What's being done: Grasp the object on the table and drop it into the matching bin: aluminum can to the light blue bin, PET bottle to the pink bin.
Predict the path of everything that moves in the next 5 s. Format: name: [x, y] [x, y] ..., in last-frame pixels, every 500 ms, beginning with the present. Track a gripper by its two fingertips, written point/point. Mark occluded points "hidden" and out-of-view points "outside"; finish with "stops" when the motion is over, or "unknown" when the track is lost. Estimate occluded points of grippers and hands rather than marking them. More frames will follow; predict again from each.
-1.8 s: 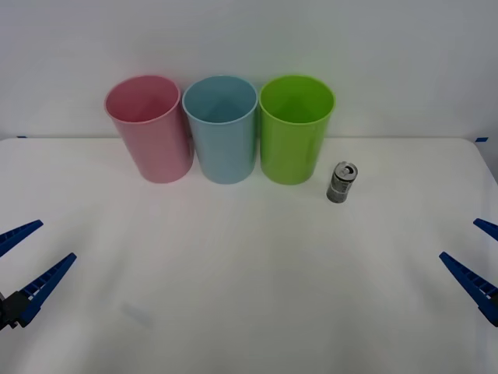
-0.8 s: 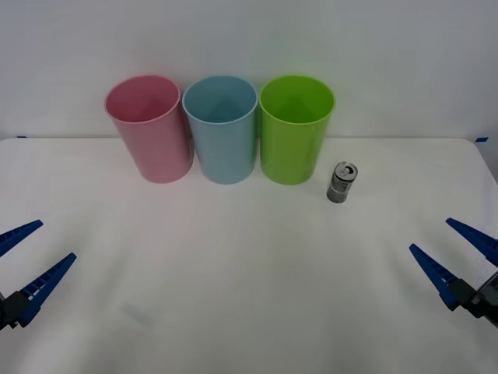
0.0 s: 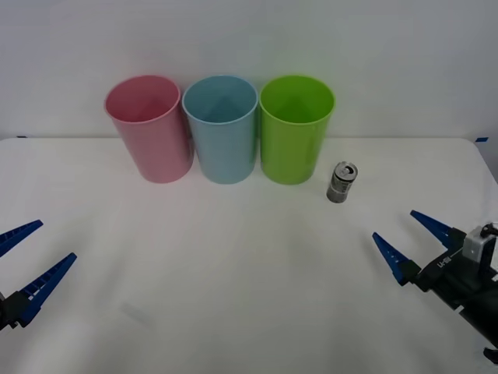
aluminum can: [342, 182] [342, 182] [342, 182] [342, 182] [342, 182] [342, 182] [342, 185] [342, 187] [341, 188] [334, 178] [321, 156]
robot's right gripper: [376, 232]/[411, 213] [356, 220]/[391, 204] [337, 206]/[372, 193] [324, 194]/[359, 183] [317, 184]/[353, 174] [313, 181]/[349, 172] [325, 178]/[336, 175] [329, 178]/[331, 177] [333, 180]/[335, 179] [324, 167]/[326, 166] [309, 145]/[312, 144]

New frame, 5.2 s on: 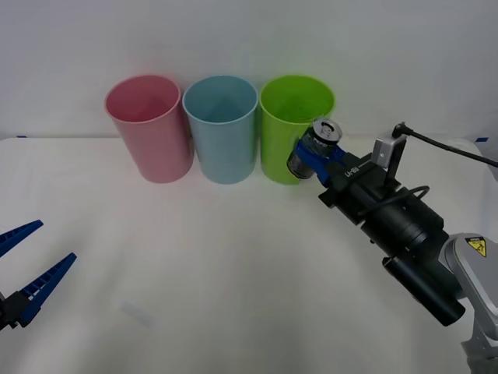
aluminum can: [314, 148] [286, 121] [256, 93] [233, 75] [222, 67] [220, 67] hidden hidden hidden hidden hidden
robot's right gripper: [301, 135]/[304, 134] [274, 108]/[276, 107] [243, 81]/[245, 80] [223, 61]/[225, 61] [211, 56]/[214, 56] [207, 58]/[218, 56] [190, 62]/[234, 55] [203, 71]/[247, 61] [230, 97]/[273, 80] [267, 137]/[309, 115] [309, 186]/[349, 159]

